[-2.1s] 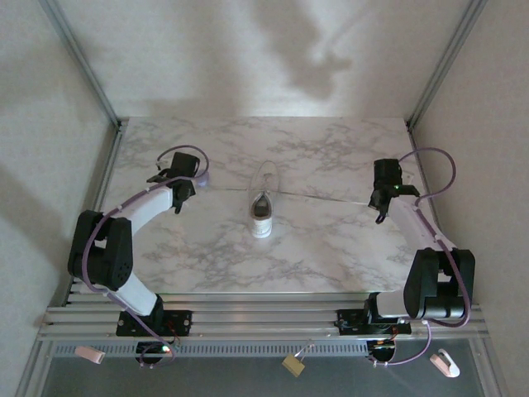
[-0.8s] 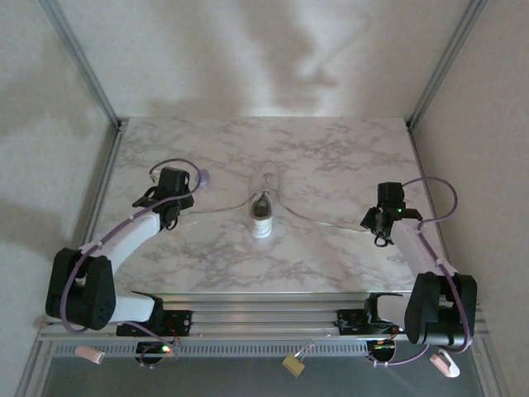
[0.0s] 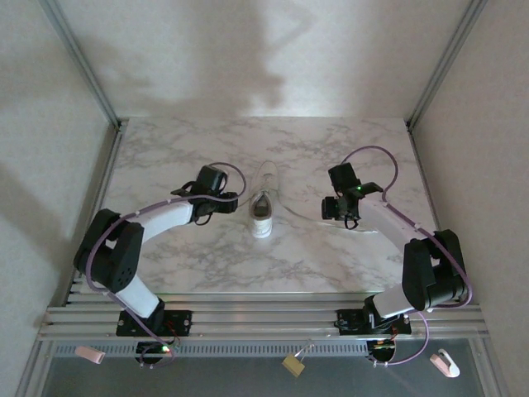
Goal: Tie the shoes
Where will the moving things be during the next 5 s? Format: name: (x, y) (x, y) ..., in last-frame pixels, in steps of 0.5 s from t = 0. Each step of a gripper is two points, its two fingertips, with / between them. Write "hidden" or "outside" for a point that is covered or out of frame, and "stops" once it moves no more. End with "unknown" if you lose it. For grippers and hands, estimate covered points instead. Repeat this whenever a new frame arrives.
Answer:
robot's left gripper: (217, 199)/(233, 200) (214, 206)/(235, 212) (215, 204)/(234, 210) (228, 206)/(228, 206) (231, 180)/(237, 181) (212, 183)/(227, 187) (213, 183)/(226, 191) (219, 194)/(230, 205) (224, 197)/(234, 207) (233, 204)/(233, 204) (234, 182)/(234, 182)
robot's right gripper: (328, 212)/(345, 212) (328, 213)/(343, 213) (328, 213)/(343, 213) (328, 213)/(344, 213) (341, 213)/(358, 216) (338, 210)/(355, 213) (338, 209)/(354, 211) (337, 209)/(353, 211) (342, 211)/(357, 213) (346, 210)/(364, 213) (358, 218)/(375, 225)

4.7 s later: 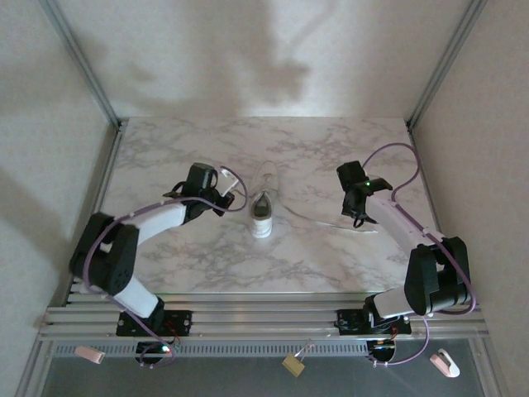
white shoelace: (278, 201) (279, 201) (279, 201) (279, 201) (279, 199) (275, 195) (266, 192) (259, 194) stops
robot's left gripper: (231, 195)/(231, 195) (236, 188)/(236, 188) (244, 188)/(244, 188) (246, 192)/(246, 192) (245, 186)/(245, 186) (249, 178)/(249, 178) (248, 172)/(248, 172) (254, 171)/(254, 171) stops
robot's right gripper: (355, 210)/(372, 214) (357, 220)/(374, 227) (365, 222)/(380, 234) (366, 227)/(376, 235) (360, 211)/(360, 212) (331, 165)/(332, 166) (265, 160)/(266, 160) (243, 144)/(243, 144) (223, 191)/(223, 190) (210, 228)/(210, 227) (198, 209)/(198, 208)

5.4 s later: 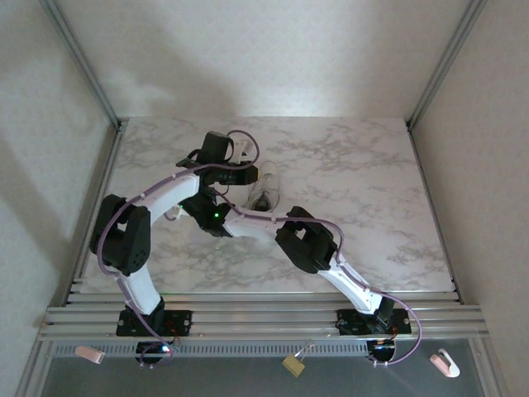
robot's left gripper: (259, 176)/(259, 176) (263, 178)/(263, 178) (264, 177)/(264, 177) (264, 177)/(264, 177) (264, 176)/(264, 176) (253, 184)/(253, 184) (255, 195)/(255, 195) (254, 199)/(254, 199) (249, 205)/(249, 205) stops
robot's right gripper: (204, 192)/(204, 191) (216, 182)/(216, 181) (222, 189)/(221, 179) (206, 198)/(206, 188) (219, 226)/(224, 215) (293, 193)/(309, 191) (258, 167)/(269, 168) (230, 177)/(240, 176) (222, 192)/(232, 188) (224, 199)/(233, 193) (231, 193)/(232, 193)

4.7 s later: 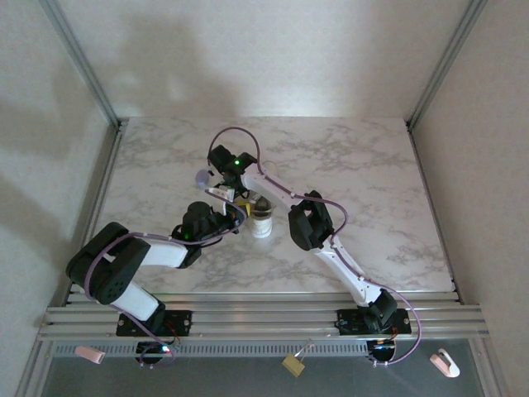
robot's left gripper: (249, 206)/(249, 206) (248, 204)/(248, 204) (250, 198)/(250, 198) (251, 183)/(251, 183) (255, 180)/(255, 180) (261, 169)/(261, 169) stops
robot's right gripper: (225, 198)/(233, 193) (231, 194)/(231, 193) (234, 168)/(234, 168) (267, 158)/(268, 158) (287, 159)/(287, 159) (300, 164)/(301, 164) (306, 164)/(306, 164) (290, 155)/(291, 156) (286, 177)/(287, 177) (294, 197)/(295, 197) (291, 213)/(291, 213)

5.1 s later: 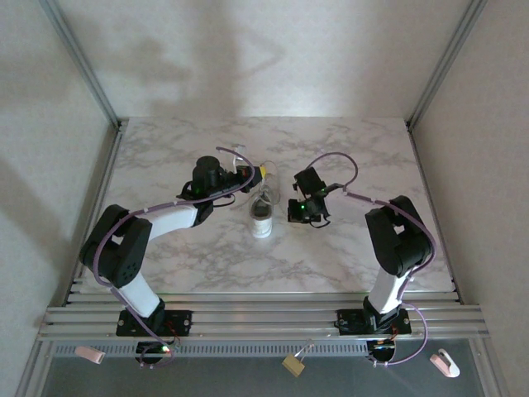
robot's left gripper: (264, 170)/(264, 170) (265, 170)/(265, 170) (264, 175)/(264, 175) (261, 170)/(261, 170) (261, 170)/(261, 170) (261, 171)/(261, 171) (262, 172)/(262, 172) (262, 172)/(262, 172) (261, 171)/(261, 171) (257, 173)/(257, 173) (254, 174)/(254, 174)
robot's right gripper: (292, 218)/(292, 218) (291, 227)/(292, 227) (287, 200)/(289, 200) (270, 194)/(270, 194) (271, 191)/(274, 191) (270, 192)/(274, 192) (268, 191)/(272, 191) (268, 192)/(268, 192) (276, 190)/(276, 190) (287, 192)/(287, 192) (297, 198)/(297, 198)

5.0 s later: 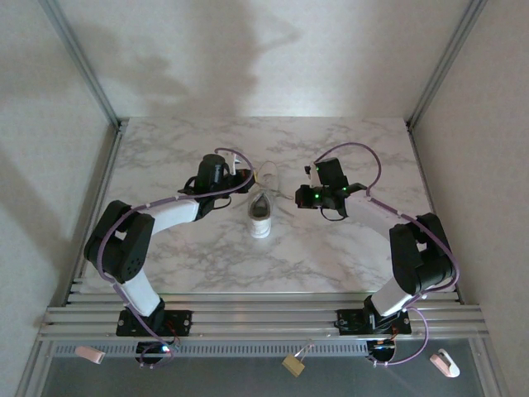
robot's left gripper: (254, 174)/(254, 174) (255, 175)/(255, 175) (255, 174)/(255, 174) (255, 174)/(255, 174) (254, 173)/(254, 173) (246, 173)/(246, 173) (237, 174)/(237, 174) (229, 175)/(229, 175) (224, 174)/(235, 172) (158, 173)/(186, 161) (141, 201)/(170, 193)
robot's right gripper: (297, 198)/(297, 198) (287, 194)/(296, 193) (280, 195)/(288, 193) (281, 198)/(285, 197) (287, 197)/(288, 197) (305, 203)/(305, 203) (311, 207)/(311, 207) (312, 210)/(312, 210) (305, 206)/(313, 206) (340, 183)/(370, 190) (350, 193)/(379, 196)

